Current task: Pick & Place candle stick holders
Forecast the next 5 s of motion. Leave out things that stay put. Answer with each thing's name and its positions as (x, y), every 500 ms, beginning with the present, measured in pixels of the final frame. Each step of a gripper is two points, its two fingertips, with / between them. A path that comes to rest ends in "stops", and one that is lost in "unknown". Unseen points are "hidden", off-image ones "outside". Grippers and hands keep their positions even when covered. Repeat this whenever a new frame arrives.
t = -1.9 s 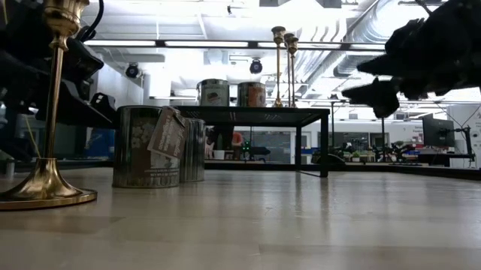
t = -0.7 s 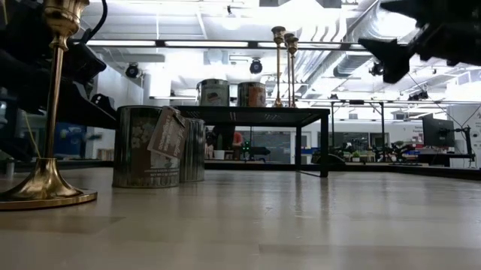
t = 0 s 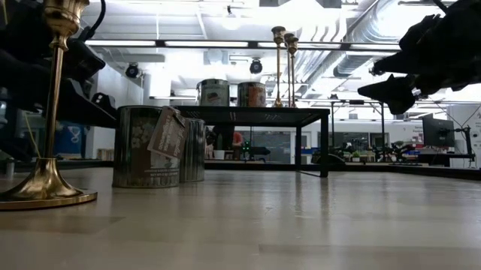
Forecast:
shiny silver tin can: (179, 150) (179, 150) (179, 150) (179, 150) (179, 150) (179, 150) (179, 150) (179, 150) (177, 150) (170, 150) (164, 150)
robot's left gripper: (133, 124)/(113, 119) (125, 122)/(89, 117) (123, 120)/(83, 113) (129, 114)/(112, 93) (143, 106)/(161, 85) (165, 111)/(193, 98) (166, 96)/(197, 85) (160, 105)/(192, 98) (165, 112)/(201, 102) (157, 131)/(197, 122) (151, 112)/(188, 106)

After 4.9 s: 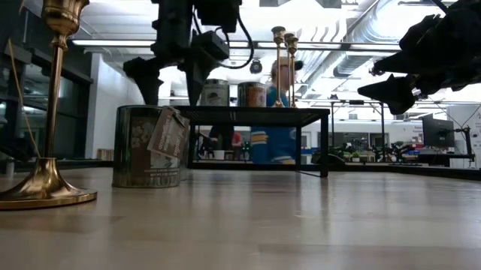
shiny silver tin can: (164, 150) (163, 150) (163, 150) (163, 150) (164, 150) (166, 150) (165, 149) (158, 125) (158, 78) (170, 54) (178, 57)
robot's left gripper: (153, 115)/(191, 108) (149, 120)/(184, 117) (148, 128)/(182, 128) (133, 143)/(166, 144) (148, 146)/(181, 146) (152, 146)/(185, 146) (151, 146)/(181, 145) (141, 134)/(169, 131) (139, 81)/(164, 72) (164, 56)/(186, 41) (171, 65)/(182, 49)

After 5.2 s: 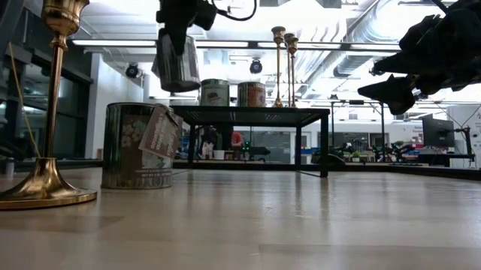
shiny silver tin can: (179, 61) (192, 66) (207, 70) (222, 74) (228, 78) (233, 81) (231, 83) (233, 86) (234, 87) stops
robot's left gripper: (174, 68)/(179, 54) (190, 70)/(186, 60) (200, 73)/(198, 64) (218, 77)/(219, 69) (224, 80)/(229, 74) (226, 87)/(231, 81) (225, 87)/(230, 81) (227, 90)/(232, 83) (231, 86)/(235, 81) (233, 83)/(239, 78) (229, 66)/(235, 62)

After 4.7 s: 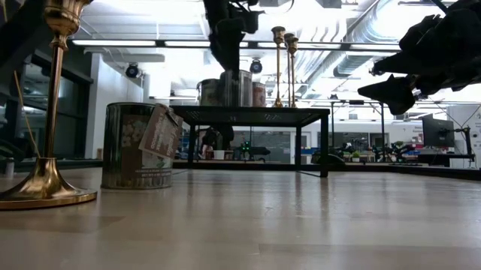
robot's left gripper: (230, 77)/(235, 74) (229, 58)/(235, 52) (206, 34)/(217, 13) (187, 38)/(212, 13) (145, 60)/(173, 50) (134, 69)/(149, 60) (137, 100)/(157, 92) (136, 110)/(159, 101) (140, 108)/(161, 94) (144, 109)/(165, 93) (141, 119)/(161, 109)

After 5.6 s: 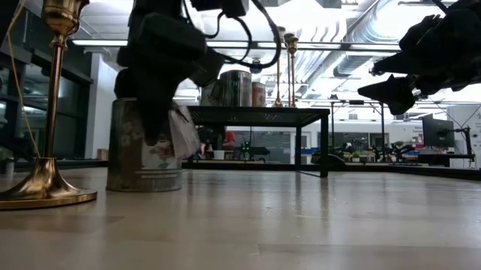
floral tin can with paper tag: (146, 145) (148, 145) (151, 145) (149, 145) (169, 90) (185, 60) (198, 67) (198, 75) (198, 80) (201, 83) (202, 86)
robot's left gripper: (136, 142)/(151, 137) (136, 152)/(151, 148) (141, 151)/(157, 146) (141, 150)/(156, 145) (156, 100)/(172, 85) (184, 64)/(205, 51) (186, 74)/(210, 65) (187, 81)/(201, 74) (193, 87)/(198, 82) (197, 90)/(200, 85) (197, 90)/(200, 86)

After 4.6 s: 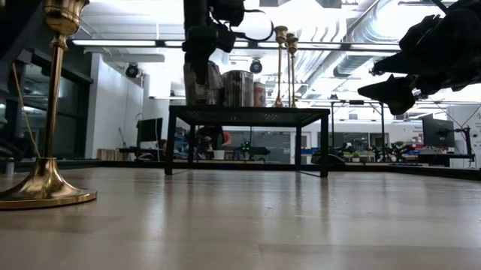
robot's left gripper: (198, 90)/(201, 85) (197, 90)/(200, 86) (200, 89)/(204, 86) (202, 82)/(207, 78) (205, 70)/(210, 64) (200, 49)/(203, 40) (190, 35)/(188, 20) (124, 38)/(113, 15) (72, 60)/(49, 28) (46, 79)/outside (42, 98)/outside

